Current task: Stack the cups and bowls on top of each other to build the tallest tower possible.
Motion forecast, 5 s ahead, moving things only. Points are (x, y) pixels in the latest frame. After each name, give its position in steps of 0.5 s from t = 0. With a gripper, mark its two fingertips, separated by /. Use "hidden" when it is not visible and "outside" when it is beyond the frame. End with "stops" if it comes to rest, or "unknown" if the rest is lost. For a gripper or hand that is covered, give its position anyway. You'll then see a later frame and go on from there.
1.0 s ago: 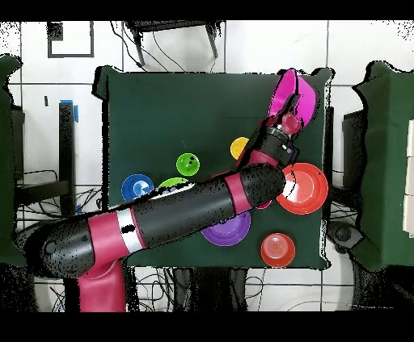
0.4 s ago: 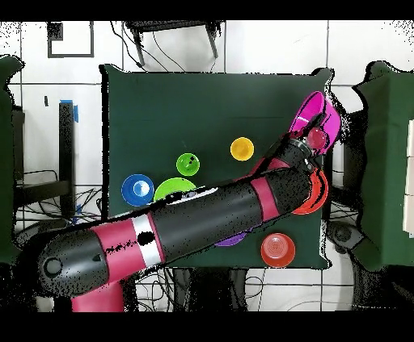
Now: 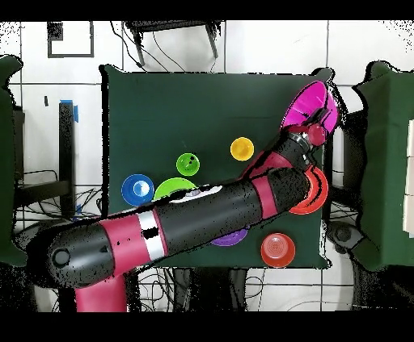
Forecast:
large pink bowl: (310, 112) (305, 107) (300, 100) (299, 90) (299, 82) (290, 75) (273, 76) (258, 77) (251, 81) (252, 84) (253, 85)
robot gripper: (322, 108)/(327, 112) (316, 105)/(322, 107) (309, 96)/(314, 99) (308, 81)/(312, 83) (304, 66)/(308, 68) (276, 54)/(280, 53) (251, 59)/(254, 56) (233, 66)/(234, 63) (223, 76)/(224, 72) (224, 79)/(225, 75) (224, 80)/(229, 77)

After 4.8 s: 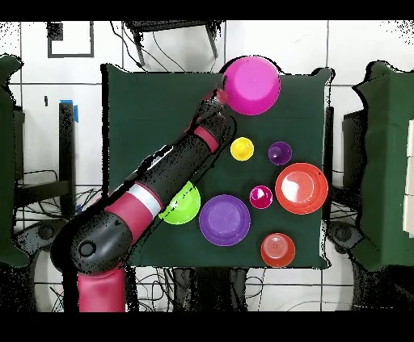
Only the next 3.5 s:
large pink bowl: (252, 85) (254, 86) (288, 90) (305, 95) (311, 93) (307, 82) (304, 81) (298, 88)
robot gripper: (224, 80)/(226, 77) (224, 80)/(235, 76) (265, 82)/(280, 79) (288, 83)/(305, 83) (302, 86)/(320, 89) (311, 90)/(328, 94) (309, 86)/(327, 89) (303, 79)/(320, 84)

